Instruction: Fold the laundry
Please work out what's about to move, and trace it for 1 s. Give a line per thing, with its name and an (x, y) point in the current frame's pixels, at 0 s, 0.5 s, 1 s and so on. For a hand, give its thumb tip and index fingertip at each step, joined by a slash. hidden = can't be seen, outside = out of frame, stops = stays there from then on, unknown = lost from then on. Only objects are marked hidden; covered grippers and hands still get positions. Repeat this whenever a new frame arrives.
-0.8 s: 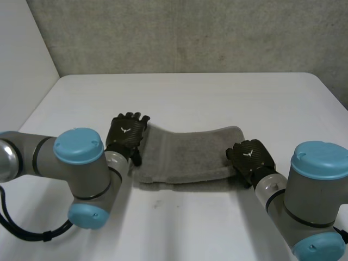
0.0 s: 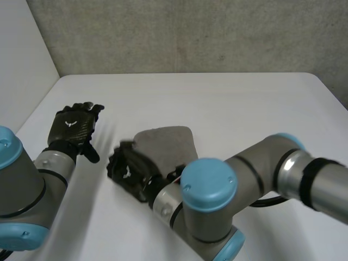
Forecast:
left robot hand: (97, 160)/(102, 107) (144, 160)/(151, 108) (142, 170)/(153, 118)
right robot hand: (121, 178)/(109, 170) (179, 161)/(167, 121) (191, 153)/(177, 108)

